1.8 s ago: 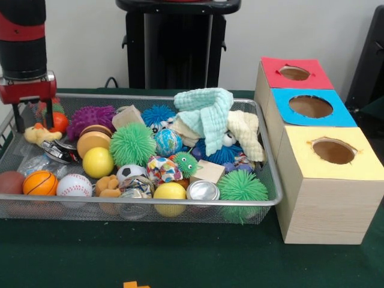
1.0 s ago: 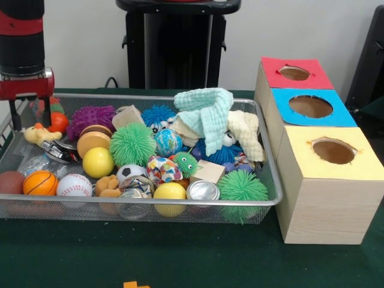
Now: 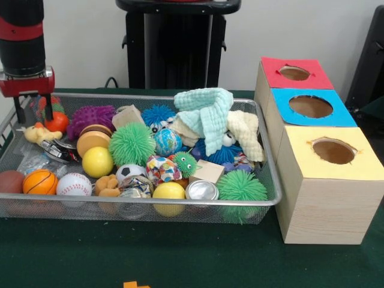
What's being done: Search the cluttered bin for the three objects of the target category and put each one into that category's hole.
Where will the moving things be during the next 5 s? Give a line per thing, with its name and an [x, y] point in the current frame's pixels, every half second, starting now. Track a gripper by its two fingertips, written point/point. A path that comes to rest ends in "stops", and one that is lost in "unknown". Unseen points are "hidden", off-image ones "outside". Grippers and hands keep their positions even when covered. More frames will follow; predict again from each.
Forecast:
gripper: [43, 122]/[23, 125] [45, 120]/[25, 123] [56, 124]/[35, 128] [67, 133]/[47, 137] [66, 146]/[45, 151] [64, 158]/[42, 164] [65, 161]/[41, 167] [65, 156]/[42, 161] [69, 158]/[47, 163] [71, 166]/[49, 171] [62, 169]/[40, 173]

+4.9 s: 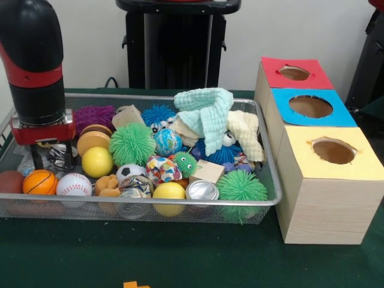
crushed black and silver can: [62, 157] [61, 156] [58, 153] [56, 151] [56, 151] [56, 151] [60, 149] [65, 143] stops
crushed clear plastic bottle: [38, 168] [37, 168] [37, 167] [37, 166] [37, 166] [37, 166] [37, 166] [40, 165] [49, 163] stops
gripper: [62, 169]/[40, 173] [60, 169]/[38, 172] [41, 161]/[18, 163] [27, 155]/[5, 156] [28, 155]/[5, 156] [28, 156]/[5, 157] [38, 160]/[16, 160] [60, 158]/[39, 158] [64, 156]/[43, 155] [63, 156]/[43, 156] [54, 156]/[52, 156]

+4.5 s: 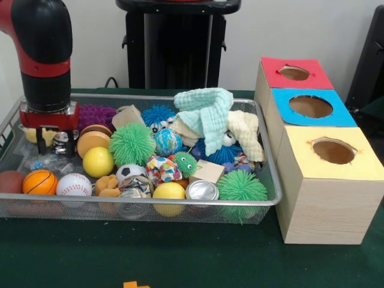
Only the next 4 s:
gripper: [63, 156]/[43, 156] [54, 156]/[52, 156] [53, 157]/[53, 157] [54, 157]/[54, 157] [62, 161]/[61, 161] [72, 161]/[51, 161] [70, 158]/[49, 158] [64, 143]/[43, 143] [50, 131]/[28, 131]

